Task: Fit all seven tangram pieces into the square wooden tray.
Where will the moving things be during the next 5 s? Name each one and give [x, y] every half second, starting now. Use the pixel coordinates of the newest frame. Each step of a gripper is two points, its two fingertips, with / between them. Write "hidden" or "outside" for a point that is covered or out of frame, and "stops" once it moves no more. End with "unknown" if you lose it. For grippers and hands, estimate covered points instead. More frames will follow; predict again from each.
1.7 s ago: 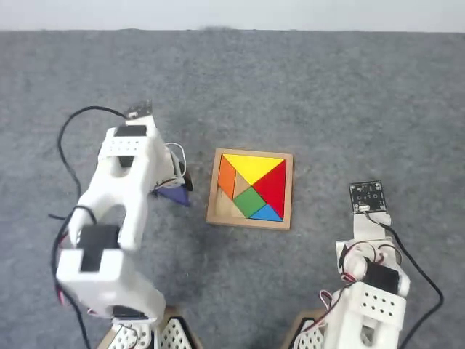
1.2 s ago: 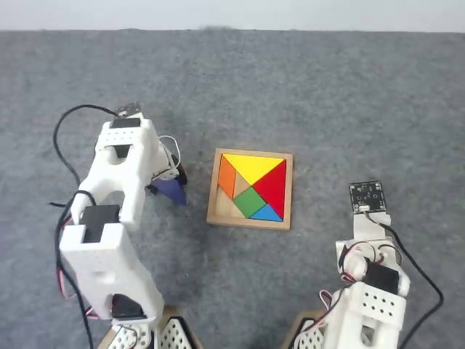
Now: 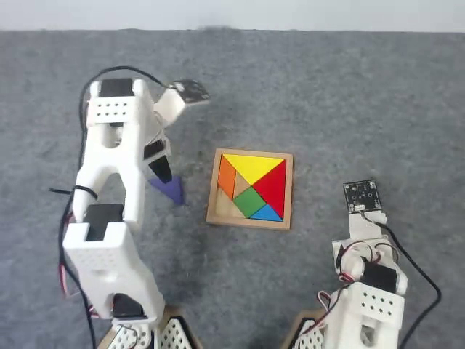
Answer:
purple triangle piece: [170, 188] [171, 189] [172, 189] [172, 189] [171, 189] [173, 190] [194, 180] [202, 175] [202, 173] [202, 176] [200, 179]
left gripper: [150, 168]/[168, 182] [161, 177]/[164, 206] [167, 179]/[167, 209] [164, 178]/[165, 207] [163, 179]/[164, 207] [168, 180]/[169, 207] [184, 170]/[192, 189] [184, 167]/[194, 183] [173, 169]/[189, 182] [183, 172]/[215, 174] [182, 180]/[213, 185]

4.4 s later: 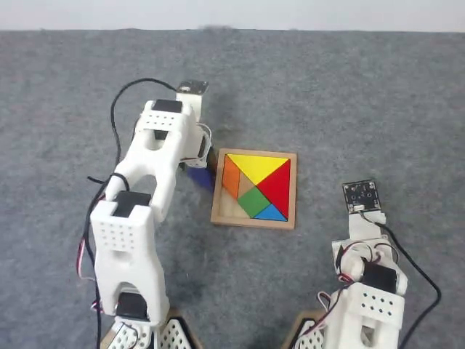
purple triangle piece: [202, 175] [200, 179] [199, 179] [199, 180] [214, 186] [227, 200] [235, 198] [243, 197] [251, 196] [252, 200] [253, 201]
left gripper: [184, 170]/[215, 171] [181, 180]/[213, 185] [185, 178]/[212, 185] [186, 175]/[212, 182] [200, 179]/[226, 190] [215, 193]/[241, 202] [223, 192]/[249, 201] [231, 191]/[256, 199] [238, 189]/[264, 198] [241, 170]/[273, 172] [177, 156]/[202, 149]

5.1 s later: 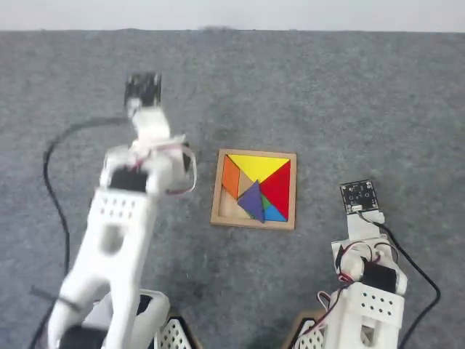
purple triangle piece: [253, 201] [253, 201] [253, 201] [253, 201] [253, 201] [253, 201] [253, 201] [251, 202] [245, 202] [239, 201] [238, 202]
left gripper: [161, 154]/[184, 144] [153, 169]/[163, 163] [151, 198]/[159, 192] [151, 216]/[159, 213] [152, 223]/[160, 220] stops
right gripper: [347, 244]/[354, 243] [347, 244]/[354, 243] [348, 244]/[354, 243] [348, 244]/[355, 243] [348, 244]/[355, 243] [324, 212]/[330, 210] [277, 196]/[282, 194] [256, 196]/[262, 193] [243, 198]/[248, 195] [232, 200]/[237, 196] [233, 201]/[239, 198]

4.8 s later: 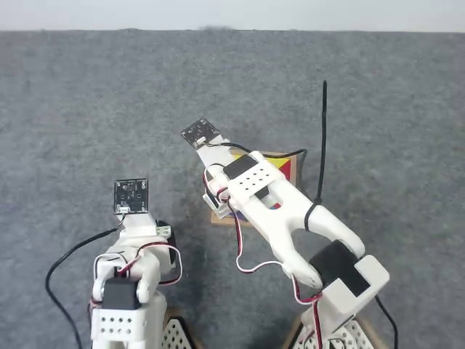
right gripper: [228, 201]/[233, 198] [242, 201]/[247, 197] [255, 200]/[261, 197] [258, 199]/[264, 196] [246, 197]/[252, 194] [236, 201]/[241, 197] [227, 214]/[232, 209] [230, 209]/[235, 206] [246, 197]/[251, 193] [286, 206]/[292, 204] [326, 216]/[332, 215]

